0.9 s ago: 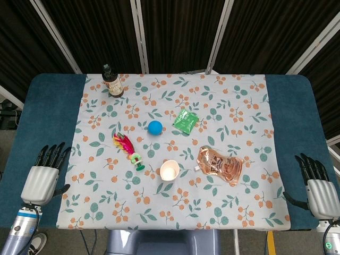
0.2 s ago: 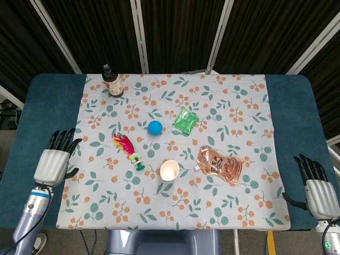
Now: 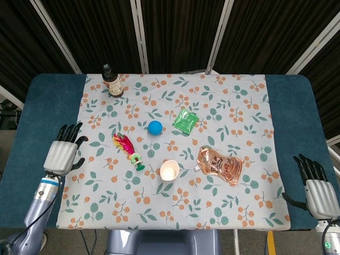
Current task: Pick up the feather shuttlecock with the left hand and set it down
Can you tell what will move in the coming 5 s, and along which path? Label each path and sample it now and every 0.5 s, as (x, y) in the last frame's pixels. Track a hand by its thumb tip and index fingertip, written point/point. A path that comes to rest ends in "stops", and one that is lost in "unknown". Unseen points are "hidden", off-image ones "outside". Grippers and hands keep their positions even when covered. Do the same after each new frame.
colorful feather shuttlecock: (129, 151) (129, 151) (129, 151) (129, 151) (129, 151) (129, 151) (129, 151) (129, 151) (132, 150) (133, 142) (133, 148)
left robot hand: (83, 159)/(87, 140) (106, 146)/(108, 137) (114, 146)/(118, 136) (117, 145)/(120, 136) (118, 144)/(122, 135) (119, 144)/(122, 136) (120, 142)/(123, 137) (121, 140)/(123, 137) (125, 136)/(127, 133) (131, 133)/(133, 130) (130, 138)/(132, 134)

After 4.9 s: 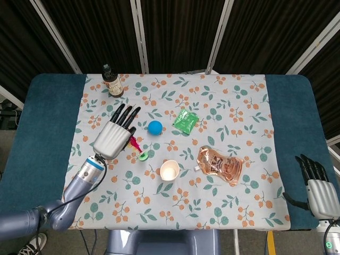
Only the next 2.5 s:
colorful feather shuttlecock: (135, 147) (127, 151) (123, 156) (124, 158) (124, 160) (124, 163)
left robot hand: (131, 137)/(133, 133) (124, 141)/(126, 138) (122, 148)/(124, 145) (121, 153)/(129, 139) (96, 163)/(103, 138) (57, 177)/(55, 146)

